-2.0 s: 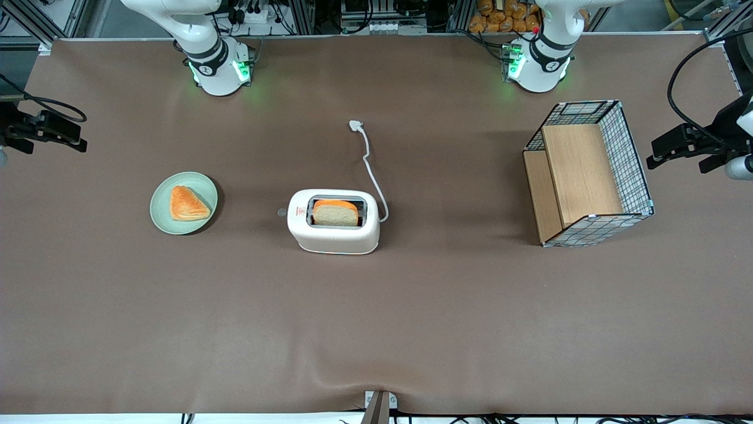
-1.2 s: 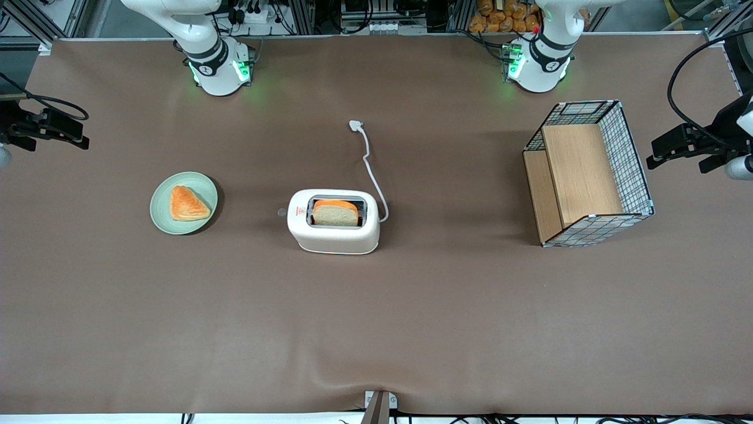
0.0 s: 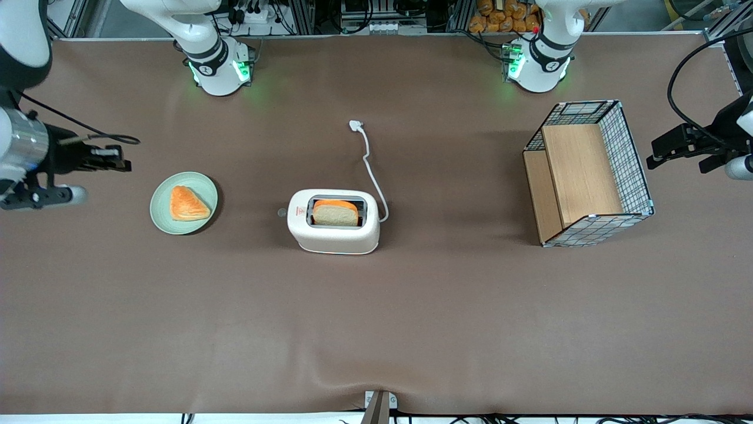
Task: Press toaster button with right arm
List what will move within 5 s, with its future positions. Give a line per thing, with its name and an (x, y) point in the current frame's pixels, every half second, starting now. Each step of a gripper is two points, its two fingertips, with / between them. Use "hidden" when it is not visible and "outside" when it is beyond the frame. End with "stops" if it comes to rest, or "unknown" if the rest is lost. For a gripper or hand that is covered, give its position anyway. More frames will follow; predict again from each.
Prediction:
gripper: (127, 167)/(132, 166) (189, 199)/(189, 199) (241, 205)/(241, 205) (255, 206)/(255, 206) (266, 208)/(266, 208) (276, 211)/(277, 211) (280, 211)/(280, 211) (282, 212)/(282, 212) stops

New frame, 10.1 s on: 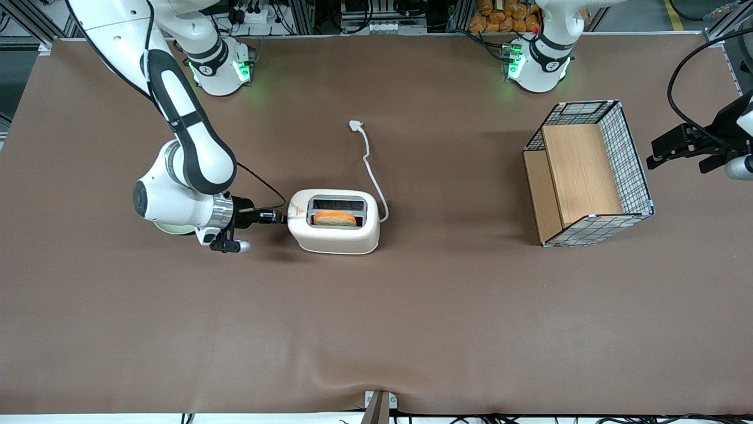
gripper: (288, 220)/(288, 220) (286, 218)/(286, 218) (259, 224)/(259, 224) (200, 232)/(218, 228) (115, 220)/(152, 211) (54, 182)/(97, 177) (31, 140)/(80, 137) (26, 127)/(77, 126) (31, 131)/(82, 129) stops

